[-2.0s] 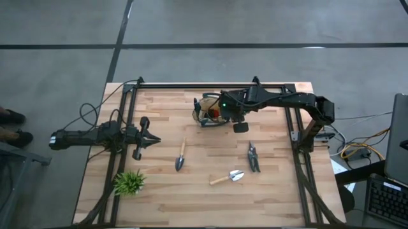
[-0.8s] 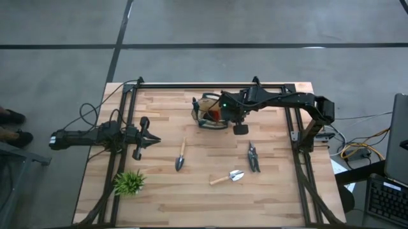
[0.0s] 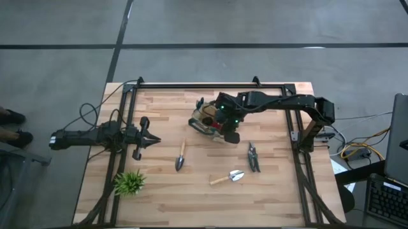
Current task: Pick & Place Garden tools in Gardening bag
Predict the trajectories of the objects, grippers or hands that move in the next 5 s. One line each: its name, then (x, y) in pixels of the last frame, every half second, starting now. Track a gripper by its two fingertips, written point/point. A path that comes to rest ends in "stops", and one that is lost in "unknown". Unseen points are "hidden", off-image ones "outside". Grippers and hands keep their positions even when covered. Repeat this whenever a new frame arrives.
green and tan gardening bag: (211, 123) (210, 125) (210, 130) stops
robot's right gripper: (221, 136)/(221, 136) (219, 141)/(219, 140) (219, 145)/(219, 144) (222, 145)/(221, 141) (236, 146)/(236, 142) (248, 149)/(248, 145) (259, 156)/(260, 153) (259, 169)/(259, 166) (258, 172)/(258, 169) (257, 173)/(256, 168) (255, 175)/(255, 170)

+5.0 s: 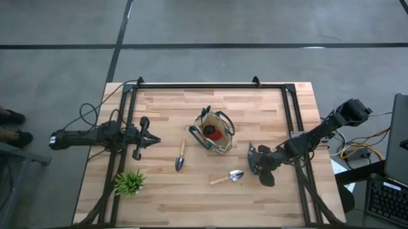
dark green pruning shears: (253, 157) (248, 162) (246, 165) (247, 163) (245, 163) (242, 162) (240, 164) (234, 165) (232, 153) (229, 147) (226, 144)
wide wooden-handled trowel: (228, 177) (227, 177) (227, 177) (227, 177) (226, 177) (222, 176) stops
robot's right gripper: (255, 175)/(255, 170) (248, 179)/(247, 175) (244, 178)/(243, 175) (243, 176)/(240, 171) (241, 174)/(236, 167) (239, 172)/(238, 170) (238, 172)/(238, 171) (233, 165)/(233, 164) (233, 150)/(233, 148) (233, 141)/(233, 139) (225, 142)/(226, 141)

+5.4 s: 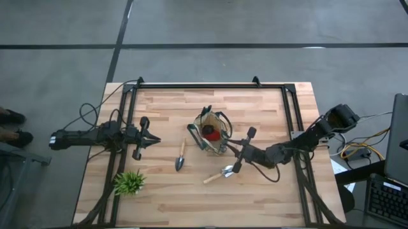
dark green pruning shears: (224, 141) (226, 143) (229, 147) (231, 147) (233, 139) (236, 132) (240, 129) (239, 128) (236, 127) (235, 127) (235, 131)
robot's right gripper: (225, 142)/(225, 141) (227, 142)/(227, 141) (231, 146)/(231, 145) (231, 151)/(231, 150) (235, 137)/(235, 136) (239, 130)/(240, 129) (245, 124)/(246, 124) (243, 127)/(244, 126) (239, 125)/(240, 124) (237, 123)/(238, 123) (237, 128)/(237, 127)

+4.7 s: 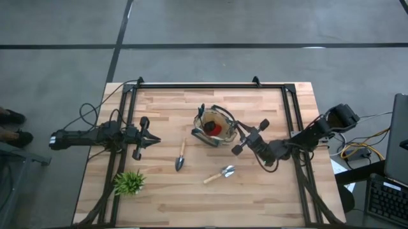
dark green pruning shears: (235, 127) (235, 134) (236, 134) (240, 128) (240, 127) (242, 126) (241, 128) (244, 129) (247, 131) stops
robot's right gripper: (236, 124)/(237, 123) (237, 133)/(237, 132) (237, 133)/(237, 132) (238, 128)/(241, 125) (238, 128)/(240, 125) (241, 122)/(246, 118) (240, 125)/(245, 120) (239, 129)/(244, 124) (240, 130)/(245, 125) stops

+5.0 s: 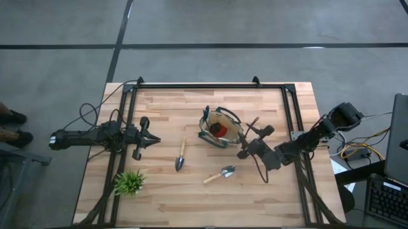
dark green pruning shears: (247, 131) (247, 131) (248, 129) (247, 135) (244, 144) (245, 142) (246, 136) (247, 130) (246, 127) stops
robot's right gripper: (239, 132)/(247, 125) (239, 133)/(247, 125) (242, 129)/(250, 121) (239, 137)/(245, 129) (239, 145)/(243, 137) (241, 145)/(244, 136) (242, 141)/(244, 133) (244, 132)/(248, 124) (241, 126)/(246, 118) (245, 126)/(250, 119) (247, 115)/(253, 108)

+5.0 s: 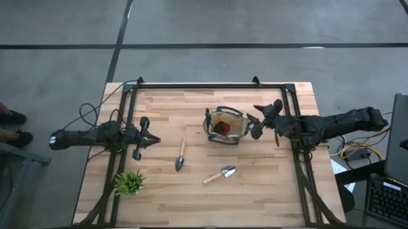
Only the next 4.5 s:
wide wooden-handled trowel: (220, 174) (220, 174) (220, 174) hidden hidden hidden hidden (228, 165) (237, 157) (241, 145)
robot's right gripper: (247, 115)/(253, 108) (237, 143)/(238, 133) (225, 171)/(224, 162) (215, 181)/(213, 172) (212, 186)/(208, 178) (211, 184)/(211, 183) (205, 185)/(204, 183) (209, 176)/(209, 174) (230, 156)/(230, 154) (237, 142)/(238, 141)

